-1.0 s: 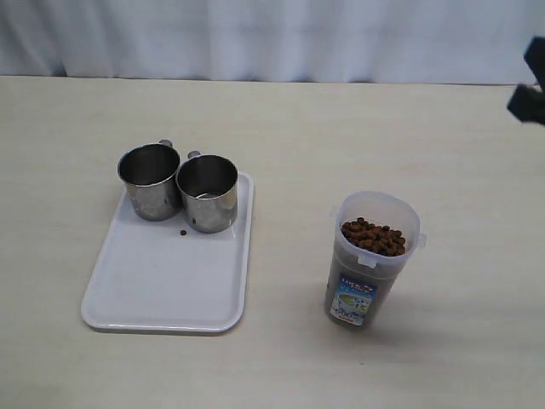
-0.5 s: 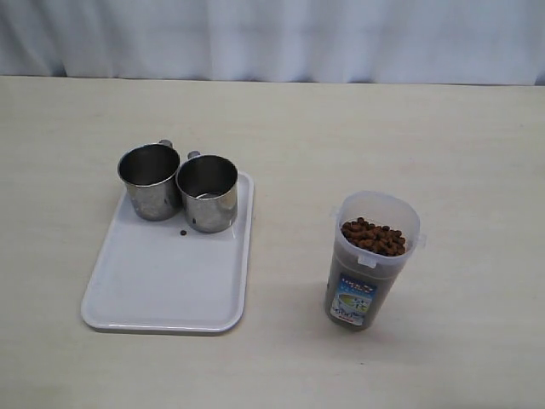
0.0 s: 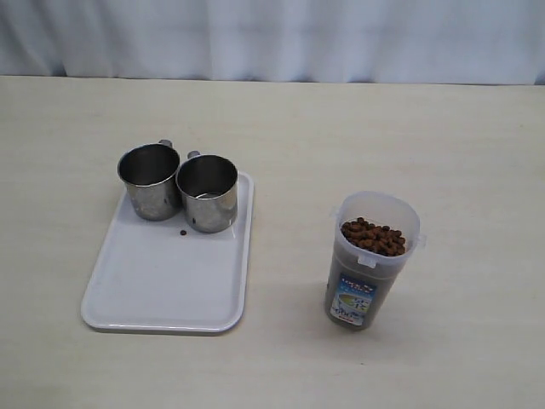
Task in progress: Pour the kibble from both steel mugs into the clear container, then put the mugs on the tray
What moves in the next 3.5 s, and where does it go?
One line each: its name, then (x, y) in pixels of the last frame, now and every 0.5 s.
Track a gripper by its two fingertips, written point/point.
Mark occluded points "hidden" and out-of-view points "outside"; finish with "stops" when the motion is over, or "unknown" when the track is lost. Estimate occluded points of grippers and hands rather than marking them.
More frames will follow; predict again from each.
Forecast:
robot's right gripper: outside (511, 70)/(512, 71) outside outside outside outside outside outside

